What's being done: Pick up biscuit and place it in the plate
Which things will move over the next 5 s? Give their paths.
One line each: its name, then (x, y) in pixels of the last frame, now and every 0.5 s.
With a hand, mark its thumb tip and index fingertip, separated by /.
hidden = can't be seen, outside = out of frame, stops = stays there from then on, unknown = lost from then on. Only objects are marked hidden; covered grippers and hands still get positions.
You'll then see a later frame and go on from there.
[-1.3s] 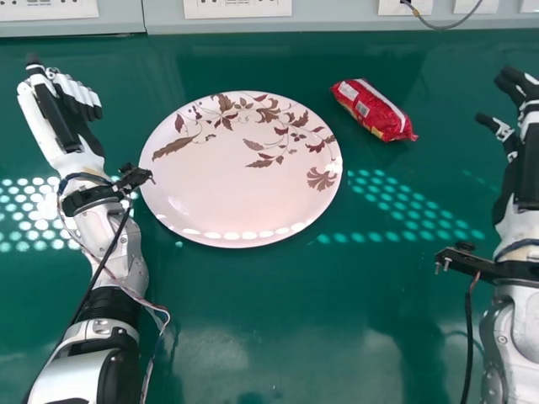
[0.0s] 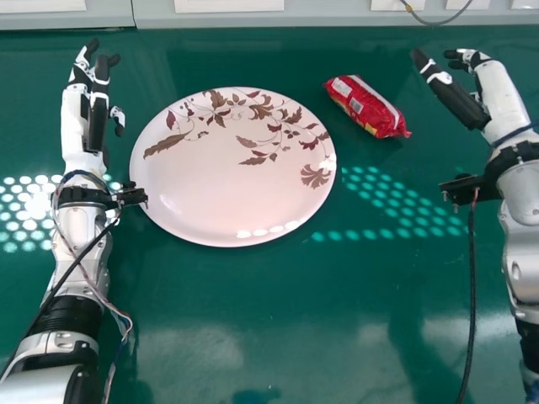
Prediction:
left robot hand: (103, 57)/(95, 41) (106, 58)/(98, 42) (109, 58)/(102, 43) (110, 57)/(103, 41) (100, 54)/(101, 40) (88, 49)/(103, 40) (86, 50)/(105, 42) (84, 51)/(107, 44) (83, 50)/(105, 43) (79, 51)/(100, 41) (72, 53)/(94, 41)
right robot hand: (414, 53)/(446, 54) (377, 78)/(416, 71) (355, 101)/(395, 89) (347, 116)/(387, 97) (347, 130)/(388, 104) (371, 114)/(392, 99) (368, 107)/(391, 99) (365, 99)/(390, 99) (348, 115)/(382, 96) (340, 128)/(376, 97) (347, 126)/(376, 100)

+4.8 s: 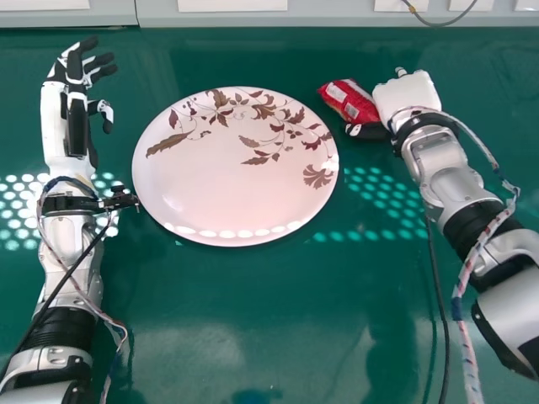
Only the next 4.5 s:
red biscuit packet: (360, 109) (358, 108) (352, 70) (346, 33) (319, 21) (230, 100) (235, 145) (243, 149) (248, 157) (248, 157)
left robot hand: (74, 52)/(95, 40) (68, 55)/(91, 43) (70, 55)/(94, 45) (72, 55)/(96, 47) (74, 55)/(98, 47) (76, 52)/(97, 41) (76, 52)/(96, 39) (76, 52)/(99, 40) (78, 54)/(101, 43) (80, 59)/(104, 47)
right robot hand: (346, 127)/(376, 100) (349, 125)/(375, 100) (334, 87)/(369, 64) (320, 48)/(363, 29) (290, 37)/(336, 15) (217, 126)/(249, 87) (225, 166)/(249, 129) (231, 163)/(252, 113) (248, 136)/(278, 67) (271, 101)/(318, 32)

